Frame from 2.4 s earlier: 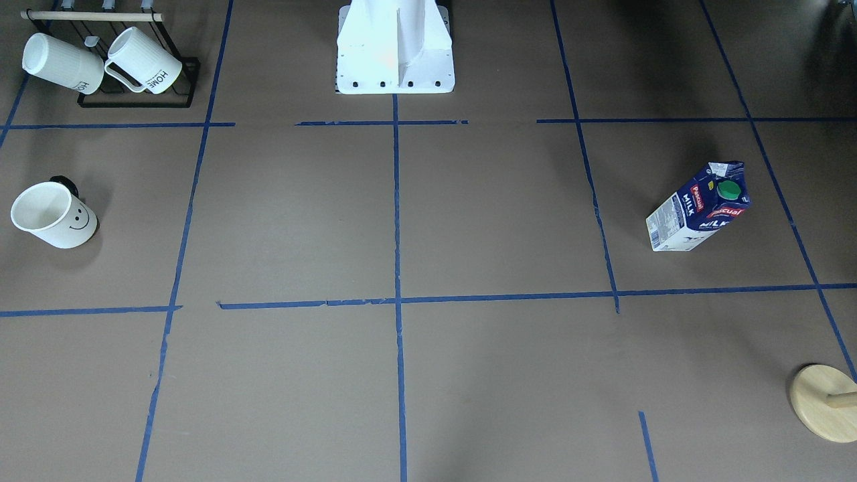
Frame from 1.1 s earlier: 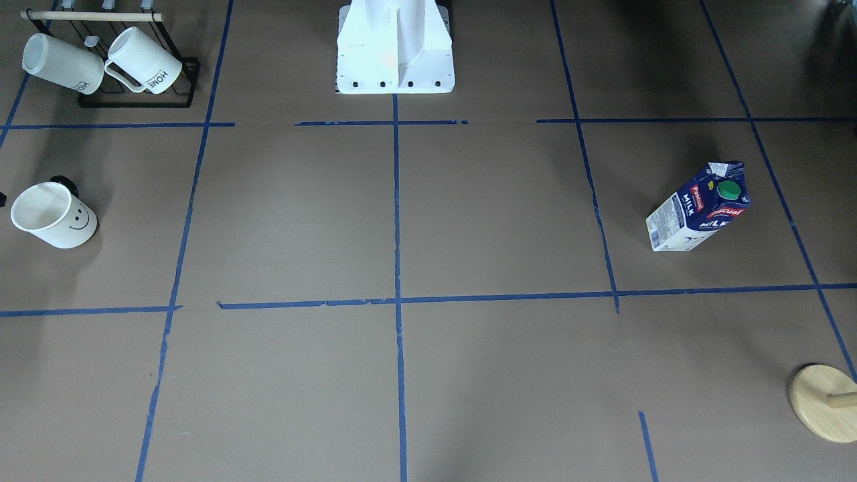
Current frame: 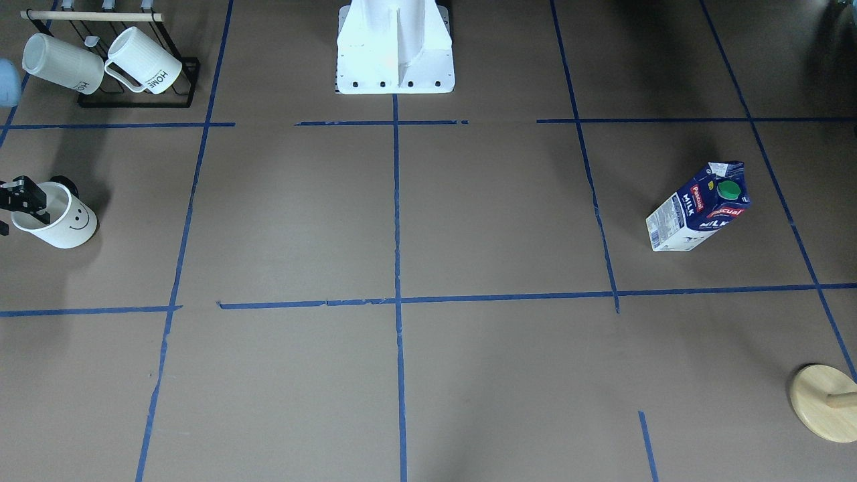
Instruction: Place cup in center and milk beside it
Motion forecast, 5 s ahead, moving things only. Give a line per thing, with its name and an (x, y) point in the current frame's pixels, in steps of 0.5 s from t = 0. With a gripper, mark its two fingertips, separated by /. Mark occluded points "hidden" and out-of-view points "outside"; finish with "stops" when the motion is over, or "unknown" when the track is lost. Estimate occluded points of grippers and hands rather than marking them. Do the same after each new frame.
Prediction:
white cup with black handle: (55, 214) (58, 217) (128, 229) (242, 248) (311, 254) (357, 254) (371, 254) stops
robot's right gripper: (50, 217)/(4, 230) (37, 228)/(32, 229) (75, 252)/(72, 252) (210, 267)/(207, 268) (312, 276)/(309, 277) (347, 269)/(345, 270) (356, 264)/(348, 267) (361, 263)/(320, 276) (253, 290)/(191, 298) (50, 284)/outside outside

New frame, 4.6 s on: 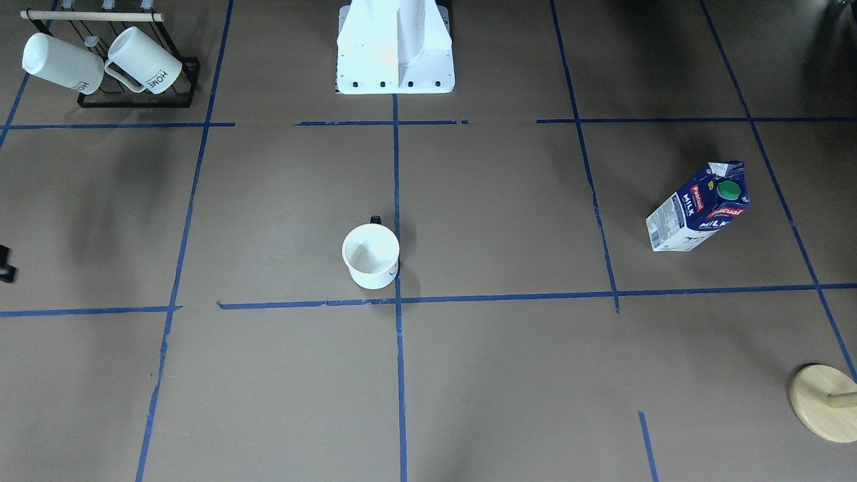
blue and white milk carton: (698, 209) (698, 209) (698, 209) (698, 209) (698, 209) (698, 209) (696, 209) (693, 209) (628, 213) (542, 219) (474, 225)
robot's left gripper: outside outside outside outside/(807, 176) (788, 191)/(736, 185) (761, 193)/(711, 190) (741, 194)/(691, 190) (723, 197)/(694, 194) (702, 202)/(678, 200) (593, 200)/(568, 199) (476, 211)/(451, 211)
robot's right gripper: (15, 275)/outside outside outside stops

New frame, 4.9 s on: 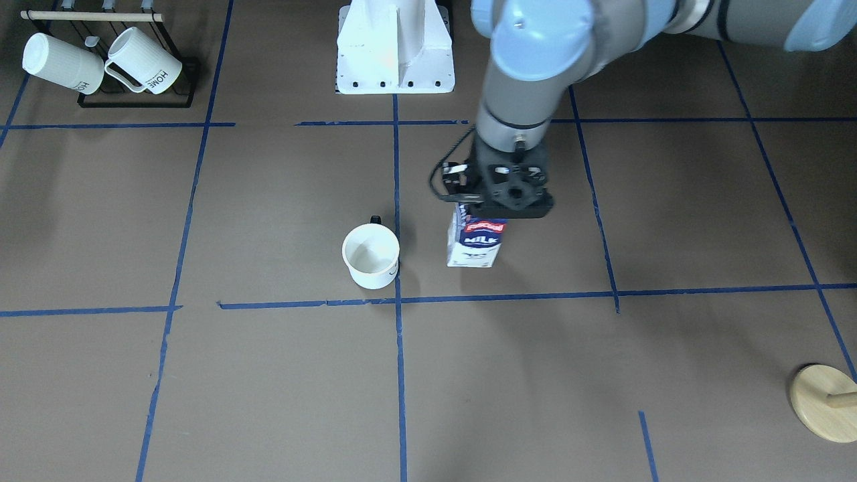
blue and white milk carton: (478, 224) (461, 228) (444, 232) (427, 237) stops
robot's left gripper: (497, 209)/(472, 210) (442, 223)/(418, 222) (448, 230)/(416, 229) (465, 219)/(409, 218) (545, 211)/(485, 206) (748, 218)/(687, 203) outside/(826, 174) outside/(848, 141) outside stops

